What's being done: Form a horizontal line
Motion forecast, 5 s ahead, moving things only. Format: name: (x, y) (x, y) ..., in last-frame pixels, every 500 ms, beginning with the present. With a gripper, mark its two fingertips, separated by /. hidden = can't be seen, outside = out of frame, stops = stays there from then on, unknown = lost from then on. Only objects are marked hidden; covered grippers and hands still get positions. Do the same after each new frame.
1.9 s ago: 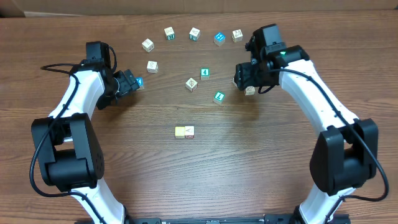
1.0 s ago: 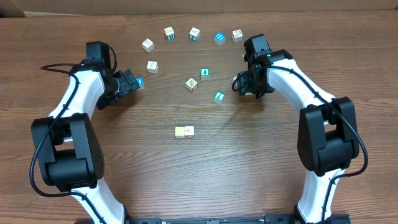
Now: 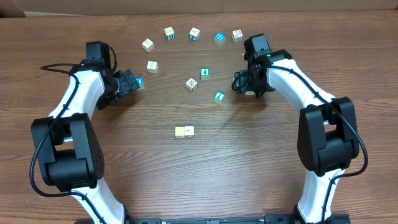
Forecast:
robot's right gripper: (239, 88)/(261, 86) (239, 87)/(261, 86) (239, 87)/(261, 86) (239, 87)/(261, 86) (240, 88)/(260, 86) (240, 86)/(259, 85) (243, 87)/(257, 87) (245, 88)/(257, 87) (247, 88)/(255, 87) (249, 92)/(256, 91) (249, 86)/(256, 85)

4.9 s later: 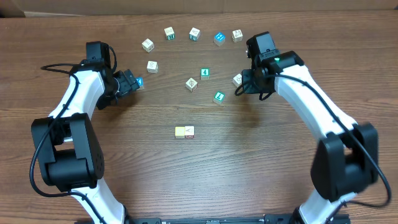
robot's right gripper: (250, 86)/(256, 85) (243, 91)/(249, 91) (238, 97)/(244, 98) (234, 108)/(241, 109) (234, 108)/(241, 109) (235, 110)/(241, 111) (235, 114)/(241, 115) (235, 116)/(241, 117) (235, 116)/(241, 117) (222, 117)/(228, 117) (209, 118)/(215, 118)

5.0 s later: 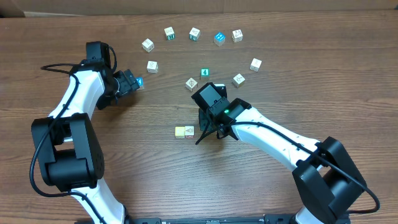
robot's right gripper: (209, 118)/(215, 118) (211, 121)/(217, 121) (207, 121)/(220, 122) (208, 114)/(223, 115) (210, 114)/(223, 116) (213, 114)/(225, 118) (214, 115)/(224, 119) (214, 116)/(224, 120) (214, 118)/(223, 122) (211, 119)/(222, 123) (210, 114)/(221, 116)

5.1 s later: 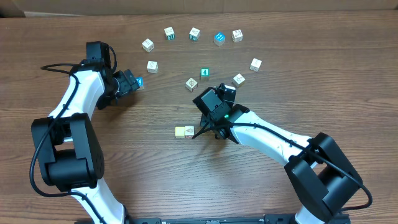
robot's right gripper: (210, 114)/(221, 117) (212, 116)/(220, 118) (210, 123)/(217, 124) (206, 127)/(213, 127) (204, 128)/(211, 129) (200, 129)/(212, 130) (201, 119)/(215, 121) (210, 118)/(220, 120) (220, 128)/(220, 128) (218, 129)/(218, 129) (217, 127)/(217, 127)

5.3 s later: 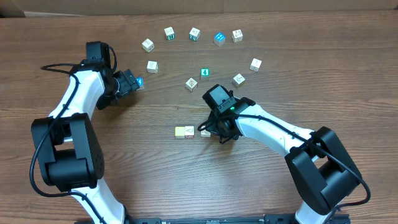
robot's right gripper: (218, 129)/(218, 129) (217, 130)/(217, 130) (212, 129)/(212, 129) (214, 131)/(214, 131) (214, 131)/(214, 131) (210, 130)/(210, 130) (210, 132)/(210, 132) (209, 133)/(209, 133) (210, 132)/(210, 132) (207, 128)/(207, 128) (208, 127)/(208, 127)

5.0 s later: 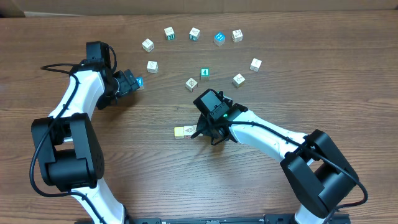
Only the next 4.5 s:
robot's right gripper: (208, 127)/(208, 127) (204, 108)/(204, 108) (201, 113)/(201, 113) (199, 118)/(199, 118) (197, 121)/(197, 121) stops

